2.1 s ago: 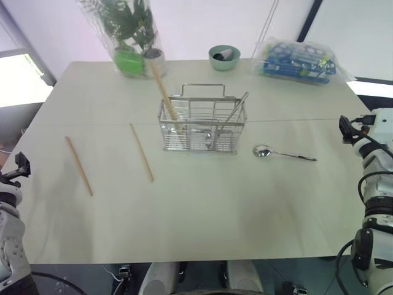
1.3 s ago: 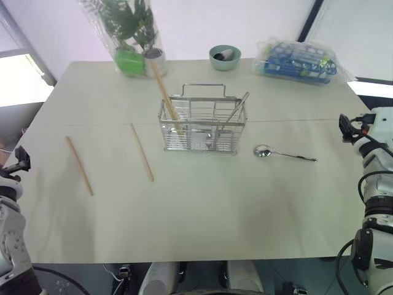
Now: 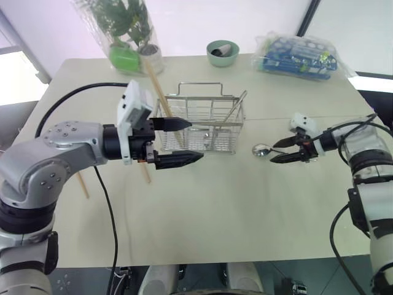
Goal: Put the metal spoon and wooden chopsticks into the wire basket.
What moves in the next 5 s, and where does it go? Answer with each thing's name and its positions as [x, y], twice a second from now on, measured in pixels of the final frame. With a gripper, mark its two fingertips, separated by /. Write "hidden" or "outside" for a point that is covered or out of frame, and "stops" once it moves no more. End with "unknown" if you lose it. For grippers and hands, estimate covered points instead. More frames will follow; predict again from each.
metal spoon: [284, 154] [283, 156] [265, 126] [236, 65] [225, 83] [222, 114] stops
wooden chopstick: [79, 166] [79, 166] [79, 166] [79, 166] [79, 166] [79, 166] [79, 166] [79, 166] [78, 164] [77, 163] [73, 155]
left gripper: [192, 125]/[204, 155] [193, 125]/[205, 157] [186, 110]/[199, 140] [183, 101]/[197, 129] [181, 98]/[196, 125] [162, 92]/[181, 114] [87, 91]/[116, 95] [55, 143]/[85, 144] [60, 145]/[81, 146] [65, 148]/[77, 149] [66, 144]/[71, 144]
right gripper: [272, 146]/[269, 160] [270, 151]/[269, 154] [256, 121]/[255, 124] [230, 55]/[227, 59] [226, 58]/[219, 62] [239, 65]/[226, 75] [249, 97]/[249, 127] [238, 135]/[236, 167] [239, 131]/[237, 162] [241, 127]/[237, 156] [243, 123]/[238, 151]

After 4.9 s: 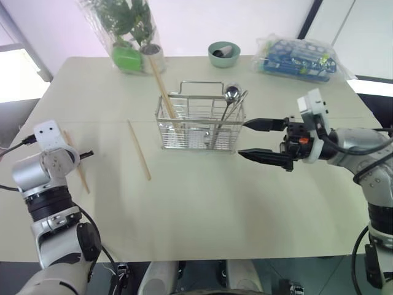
wooden chopstick: [76, 162] [108, 122] [152, 79] [187, 74] [184, 85] stops
wooden chopstick: [142, 152] [142, 152] [142, 152] [142, 152] [142, 152] [142, 152] [141, 150] [126, 106] [133, 46] [186, 57] [190, 82]
left gripper: [69, 151]/[74, 151] [103, 109]/[108, 109] [149, 65]/[154, 65] [169, 37]/[193, 36] [114, 9]/[141, 0] [115, 124]/[140, 123] [129, 135]/[144, 134] [119, 90]/[123, 90] [124, 21]/[128, 21] [180, 24]/[187, 26] [162, 27]/[184, 39]
right gripper: [242, 124]/[238, 152] [247, 119]/[240, 146] [253, 115]/[243, 141] [257, 111]/[245, 136] [256, 112]/[245, 136] [252, 117]/[243, 144] [251, 118]/[241, 144] [251, 115]/[242, 142] [253, 107]/[243, 135] [257, 106]/[246, 133] [262, 106]/[251, 132]

